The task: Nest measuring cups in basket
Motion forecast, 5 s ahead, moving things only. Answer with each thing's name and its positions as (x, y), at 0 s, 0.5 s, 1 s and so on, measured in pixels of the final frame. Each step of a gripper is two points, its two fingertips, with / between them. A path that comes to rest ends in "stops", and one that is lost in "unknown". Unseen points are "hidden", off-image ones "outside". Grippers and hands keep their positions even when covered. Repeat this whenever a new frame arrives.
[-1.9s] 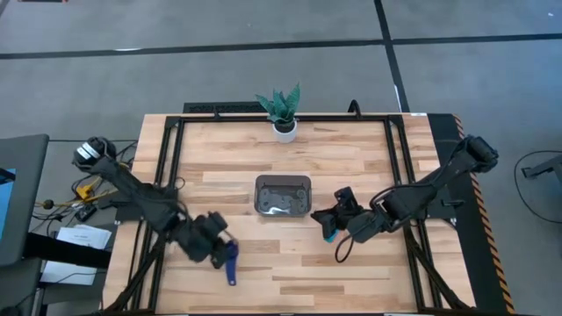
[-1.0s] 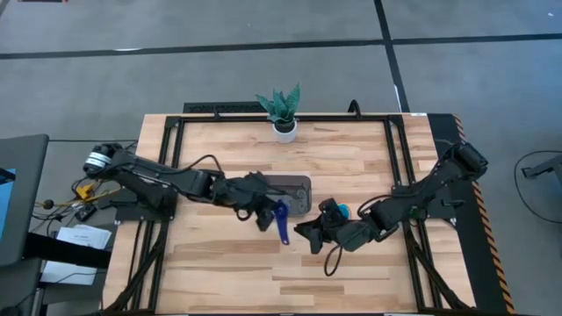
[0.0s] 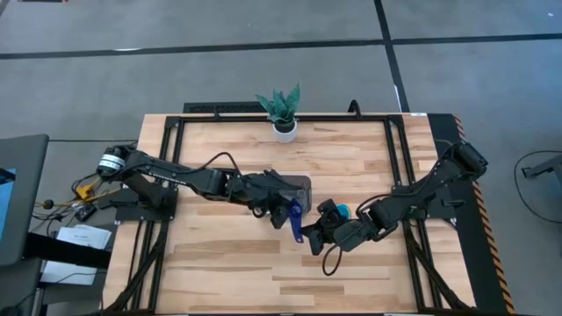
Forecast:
dark blue measuring cup: (296, 219) (297, 219) (301, 219) (316, 223) (338, 231) (346, 232) (342, 226) (339, 225) stops
robot's left gripper: (293, 204)/(293, 204) (293, 204)/(293, 204) (294, 204)/(294, 204) (292, 195)/(296, 201) (298, 194)/(301, 201) (301, 199)/(304, 205) (306, 197)/(308, 204) (306, 194)/(308, 200) (306, 195)/(307, 201) (306, 198)/(306, 204) (303, 210)/(302, 218)
robot's right gripper: (298, 229)/(298, 229) (298, 230)/(299, 229) (297, 229)/(298, 228) (315, 235)/(315, 235) (337, 239)/(337, 239) (345, 243)/(345, 243) (339, 231)/(339, 231) (333, 230)/(333, 230) (331, 229)/(332, 230) (333, 240)/(335, 241) (339, 236)/(340, 237)

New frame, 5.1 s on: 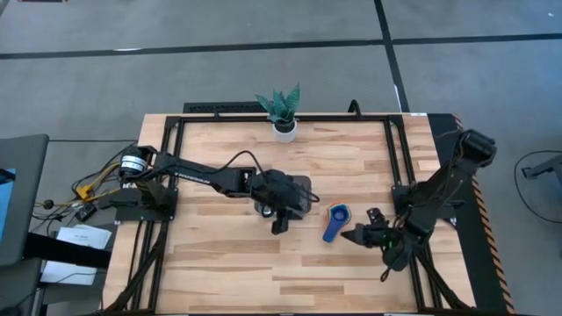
robot's left gripper: (303, 210)/(302, 218) (286, 203)/(286, 211) (262, 163)/(263, 172) (256, 163)/(257, 171) (258, 161)/(259, 169) (259, 160)/(260, 168) (258, 160)/(259, 168) (252, 162)/(253, 171) (251, 159)/(253, 166) (246, 155)/(249, 162) (243, 150)/(248, 156)
robot's right gripper: (340, 234)/(342, 235) (329, 227)/(333, 226) (316, 236)/(317, 236) (330, 238)/(330, 238) (335, 242)/(337, 241) (354, 231)/(361, 229) (356, 236)/(376, 233) (343, 243)/(365, 239) (351, 258)/(373, 253) (330, 249)/(349, 248) (332, 231)/(353, 227)

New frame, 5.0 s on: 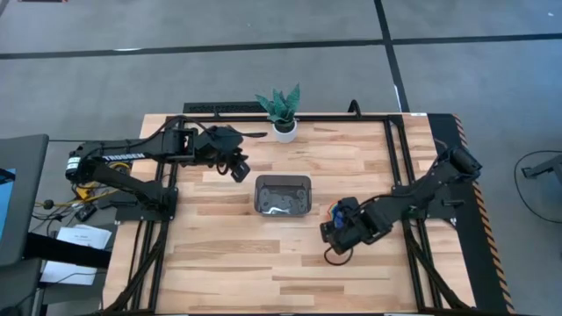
robot's left gripper: (243, 150)/(248, 156) (242, 146)/(247, 152) (238, 142)/(242, 149) stops

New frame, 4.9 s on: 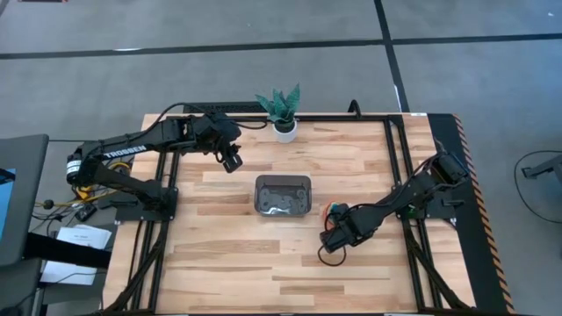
dark blue measuring cup: hidden (338, 215) (338, 215) (338, 215) (335, 212) (336, 209) (336, 209) (336, 207) (336, 205) stops
teal measuring cup: (338, 218) (337, 215) (337, 215) (336, 215) (334, 212) (335, 209) (335, 209) (335, 207) (335, 205) stops
orange measuring cup: (335, 219) (334, 218) (333, 217) (332, 216) (331, 214) (332, 212) (332, 212) (332, 210) (332, 208) stops
robot's right gripper: (340, 235)/(349, 232) (342, 228)/(351, 225) (340, 228)/(350, 223) (340, 228)/(349, 224) (339, 228)/(351, 223) (341, 220)/(355, 213) (334, 226)/(348, 218) (333, 227)/(346, 218) (336, 223)/(344, 217) (336, 222)/(345, 216) (335, 219)/(345, 212)

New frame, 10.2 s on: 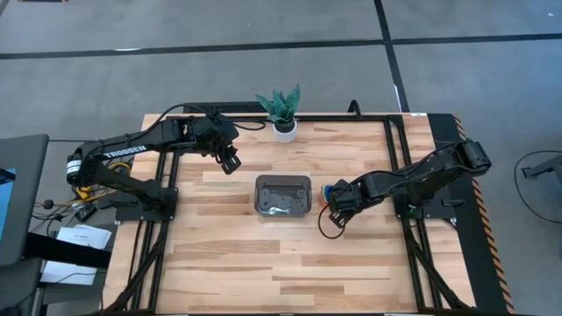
dark blue measuring cup: (335, 197) (335, 197) (333, 197) (331, 197) (331, 194) (324, 187) (309, 187) (293, 192) (280, 196) stops
teal measuring cup: (334, 197) (334, 197) (332, 197) (330, 198) (330, 195) (323, 188) (308, 188) (292, 193) (279, 197) stops
orange measuring cup: (331, 201) (331, 201) (330, 201) (328, 201) (327, 198) (319, 191) (304, 191) (290, 196) (278, 200) stops
robot's left gripper: (233, 143)/(237, 149) (233, 143)/(236, 150) (233, 144)/(237, 151) (233, 144)/(237, 151) (233, 144)/(237, 151) (233, 144)/(237, 151) (233, 145)/(237, 151) (231, 146)/(235, 152) (227, 147)/(231, 154) (226, 148)/(230, 155) (223, 150)/(227, 156)
robot's right gripper: (342, 213)/(348, 207) (342, 213)/(348, 207) (342, 212)/(348, 207) (339, 211)/(344, 205) (339, 210)/(345, 204) (333, 203)/(338, 196) (313, 197)/(318, 190) (288, 201)/(291, 192) (289, 203)/(291, 194) (292, 204)/(295, 194) (291, 203)/(295, 188)

